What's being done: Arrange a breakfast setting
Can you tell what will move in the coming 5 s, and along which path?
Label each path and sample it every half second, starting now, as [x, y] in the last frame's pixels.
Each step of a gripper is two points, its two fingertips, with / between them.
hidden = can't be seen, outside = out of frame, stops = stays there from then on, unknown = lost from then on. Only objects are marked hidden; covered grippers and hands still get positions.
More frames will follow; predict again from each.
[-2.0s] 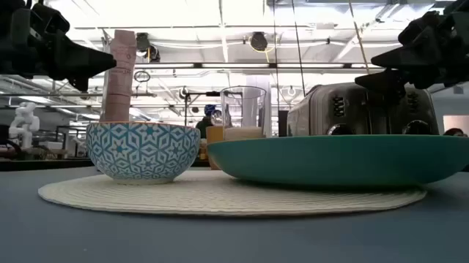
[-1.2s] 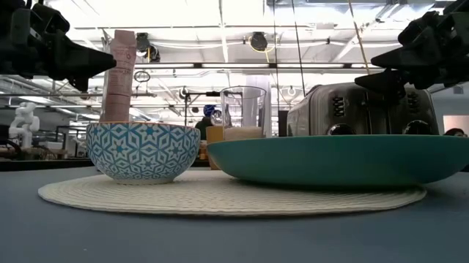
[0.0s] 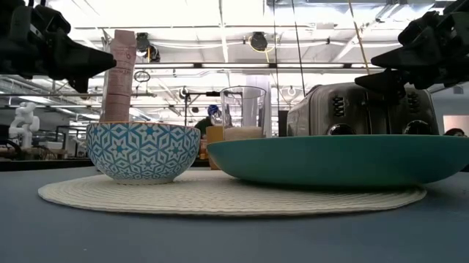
robot's left gripper: [117, 64]/[114, 60] [117, 45]/[113, 39] outside outside outside [119, 22]/[124, 18] [119, 39]/[124, 37] [119, 48]/[123, 47] [120, 54]/[124, 53] [116, 64]/[118, 64] [117, 64]/[117, 64]

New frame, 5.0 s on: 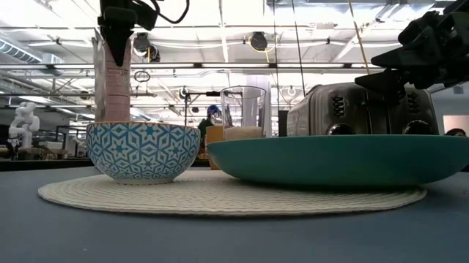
pink cereal box: [112, 102] [109, 96] [119, 78] [134, 57] [144, 42] [150, 20] [178, 11] [211, 4] [246, 0] [259, 0] [264, 0]
robot's left gripper: [117, 64]/[117, 64] [120, 60]/[120, 60] [133, 37]/[133, 37] [141, 4]/[141, 4] outside outside outside outside outside outside outside
robot's right gripper: [372, 79]/[358, 94] [372, 79]/[358, 94] [372, 79]/[358, 94] [372, 79]/[358, 94] [371, 78]/[357, 93] [369, 56]/[356, 78] [375, 32]/[359, 65] [362, 40]/[352, 71] [368, 31]/[353, 78] [358, 39]/[349, 85] [354, 35]/[350, 83]

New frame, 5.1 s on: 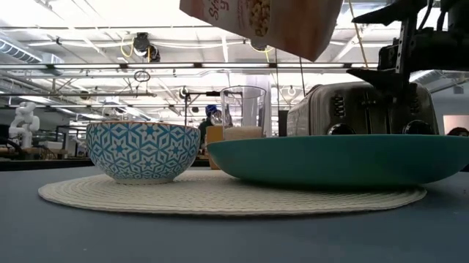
pink cereal box: [265, 0] [266, 0] [267, 0] [274, 0] [279, 0] [279, 0] [281, 0] [286, 0] [295, 1] stops
robot's right gripper: [352, 36]/[349, 83] [336, 21]/[332, 66] [331, 17]/[324, 58] [327, 9]/[317, 49] [319, 19]/[314, 60] [318, 24]/[315, 57] [316, 30]/[314, 61] [319, 22]/[314, 51] [320, 17]/[313, 51] [320, 17]/[313, 57] [320, 17]/[313, 53]

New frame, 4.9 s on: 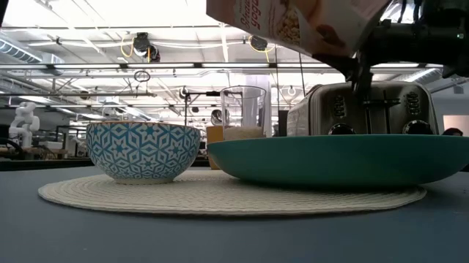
pink cereal box: [297, 1] [297, 1] [295, 1] [292, 6] [277, 37] [277, 35] [280, 24] [267, 36] [255, 48] [251, 42] [252, 49]
robot's left gripper: outside outside outside outside outside outside outside outside [127, 1]/outside stops
robot's right gripper: [320, 17]/[313, 54] [320, 18]/[313, 53] [321, 14]/[313, 49] [320, 16]/[313, 50] [319, 22]/[313, 51] [319, 23]/[313, 48] outside/[311, 21] outside/[310, 23] [295, 1]/[290, 25] [289, 2]/[286, 23] [289, 2]/[286, 23]

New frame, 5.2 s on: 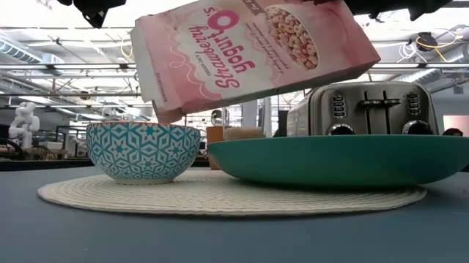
pink cereal box: [253, 53] [256, 61] [256, 61] [255, 58] [254, 55] [251, 49] [244, 24] [239, 5] [240, 1] [244, 0] [247, 0]
robot's left gripper: [126, 3]/outside [126, 3]/outside [126, 3]/outside [127, 3]/outside [127, 4]/outside [126, 4]/outside outside outside outside [130, 12]/outside outside
robot's right gripper: outside/[285, 19] [289, 7]/[286, 26] [289, 2]/[286, 23] outside/[286, 19] outside/[286, 19] outside/[286, 18] outside outside outside outside outside

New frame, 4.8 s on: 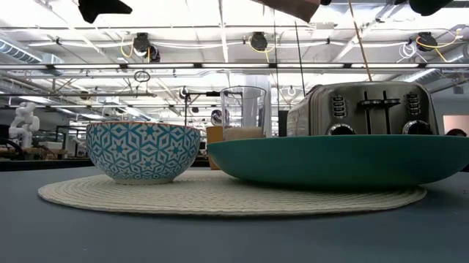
robot's left gripper: [133, 12]/outside outside outside [216, 11]/outside outside outside outside outside outside outside outside

